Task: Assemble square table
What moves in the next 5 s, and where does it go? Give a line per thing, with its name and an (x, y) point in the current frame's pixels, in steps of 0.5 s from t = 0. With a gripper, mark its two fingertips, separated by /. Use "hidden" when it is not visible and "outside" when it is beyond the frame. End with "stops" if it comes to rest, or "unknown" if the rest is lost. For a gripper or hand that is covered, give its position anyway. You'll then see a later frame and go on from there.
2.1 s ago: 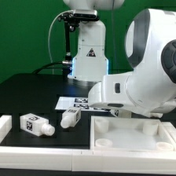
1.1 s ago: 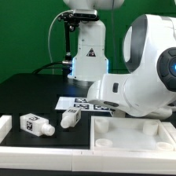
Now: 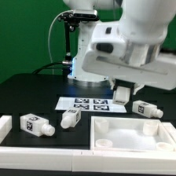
white table leg with tags: (122, 95) (146, 91) (158, 95) (164, 100) (164, 110) (166, 118) (168, 122) (169, 125) (169, 126) stops
gripper: (116, 90)/(128, 93) (144, 77)/(159, 78) (151, 79)/(167, 79) (155, 81)/(172, 81) (158, 93)/(174, 93) (157, 104)/(173, 104) (163, 106)/outside (162, 113)/outside (162, 113)/outside (150, 112)/outside (153, 111)/outside

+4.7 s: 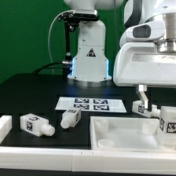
gripper: (152, 111)/outside (151, 111)/outside (152, 114)/outside (163, 117)/outside (166, 117)/outside (166, 118)/outside (169, 118)/(174, 123) (163, 116)/outside (152, 117)/outside (157, 121)/outside (160, 120)/(174, 123)

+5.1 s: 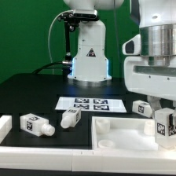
white table leg with tags: (167, 128) (170, 129) (170, 129) (170, 130) (169, 130) (169, 130) (170, 131) stops
gripper: (161, 120)/(173, 123) (169, 121)/(174, 125) (157, 116)/outside (154, 122)/outside (162, 125)/outside (161, 124)/(174, 128) (165, 124)/(170, 128) (157, 120)/outside (154, 122)/outside (166, 124)/outside (162, 125)/outside

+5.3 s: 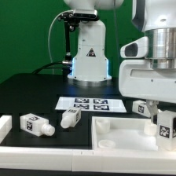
gripper: (160, 125)/(174, 128) (161, 124)/(172, 128) (169, 124)/(170, 129) (165, 121)/outside (157, 122)/outside (160, 124)/outside (162, 124)/outside (169, 123)/(174, 128) (171, 123)/(171, 128) (172, 105)/(174, 113) (172, 92)/outside

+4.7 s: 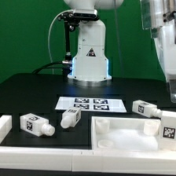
gripper: (173, 90)/outside (172, 92)/outside (170, 86)/outside (168, 87)/(174, 95) (167, 88)/(163, 98) (157, 92)/(148, 99) (152, 95)/(142, 101) (158, 93)/(149, 100) (158, 93)/(149, 100) (154, 93)/(143, 101) (153, 99)/(143, 107)

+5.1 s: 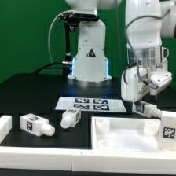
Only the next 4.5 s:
white table leg with tags: (146, 109) (146, 109) (145, 106) (144, 104) (142, 105) (141, 105) (134, 107) (123, 108) (121, 109) (120, 109)
gripper: (153, 101)/(142, 110) (153, 107)/(143, 115) (149, 106)/(146, 110) (146, 99)/(151, 103) (140, 104)/(150, 106) (137, 105)/(148, 106) (128, 107)/(139, 107) (118, 107)/(128, 108) (114, 108)/(127, 109) (107, 103)/(131, 103)

